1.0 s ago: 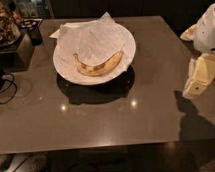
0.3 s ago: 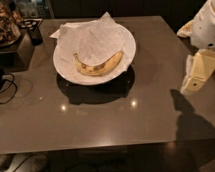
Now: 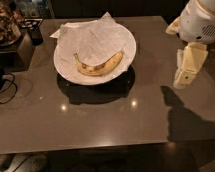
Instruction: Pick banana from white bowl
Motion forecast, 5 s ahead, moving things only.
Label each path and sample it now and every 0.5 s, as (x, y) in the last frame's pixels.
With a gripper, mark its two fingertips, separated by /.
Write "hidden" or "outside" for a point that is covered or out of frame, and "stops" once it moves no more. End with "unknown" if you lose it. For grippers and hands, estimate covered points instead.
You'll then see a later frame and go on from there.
robot gripper: (178, 87)/(167, 32) (167, 81)/(153, 28) (164, 78)/(151, 25) (147, 69)/(134, 22) (133, 62)/(120, 20) (124, 63)/(114, 30) (117, 66)/(110, 38) (112, 69)/(106, 46) (107, 73)/(102, 53) (105, 77)/(101, 58) (104, 78)/(100, 60)

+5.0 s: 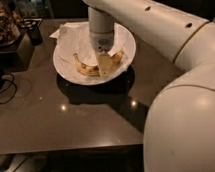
spotted yellow banana: (98, 67) (98, 67) (100, 68) (101, 68) (100, 67) (95, 61) (90, 56) (88, 55) (88, 57) (85, 55) (83, 58)
robot gripper: (104, 78)/(100, 60) (104, 78)/(101, 62) (104, 76)/(102, 66) (106, 76)/(104, 66) (105, 75)/(103, 64) (102, 69)/(100, 59) (98, 64)/(96, 53) (96, 64)/(94, 52) (96, 67)/(94, 55) (93, 65)/(91, 53) (90, 70)/(88, 56)

